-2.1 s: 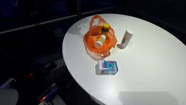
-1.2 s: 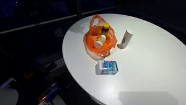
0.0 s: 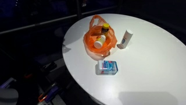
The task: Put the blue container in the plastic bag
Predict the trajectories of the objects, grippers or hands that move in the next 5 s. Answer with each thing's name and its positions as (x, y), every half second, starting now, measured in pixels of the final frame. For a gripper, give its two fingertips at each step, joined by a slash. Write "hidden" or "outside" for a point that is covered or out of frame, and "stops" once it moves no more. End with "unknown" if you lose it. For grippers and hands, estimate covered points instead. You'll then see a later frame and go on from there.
gripper: (83, 13)/(74, 11) (91, 18)/(83, 14) (92, 19)/(85, 15) (99, 35)/(95, 31) (102, 53)/(100, 45) (108, 66)/(107, 56) (108, 68)/(108, 57) (111, 59)/(111, 48) (112, 60)/(113, 48) (110, 66)/(111, 54) (113, 73)/(115, 59)

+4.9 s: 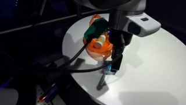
blue translucent container: (108, 66) (108, 66) (108, 66) (108, 67) (108, 68) (114, 56) (116, 36) (107, 25) (100, 29) (99, 31) (99, 32)
gripper: (113, 72)/(114, 58) (112, 74)/(113, 60) (109, 72)/(110, 59) (107, 73)/(108, 61) (107, 73)/(108, 65) (113, 61)/(114, 53) (117, 39)/(117, 32) (107, 29)/(107, 22) (99, 31)/(98, 26) (100, 35)/(100, 31) (100, 35)/(100, 31)

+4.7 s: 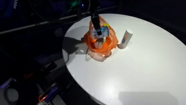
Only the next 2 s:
blue translucent container: (100, 32) (98, 32) (96, 31) (95, 34) (93, 38)
gripper: (100, 35)/(100, 31) (99, 35)/(100, 31) (97, 33)/(97, 29) (94, 32)/(94, 27) (97, 28)/(95, 23)

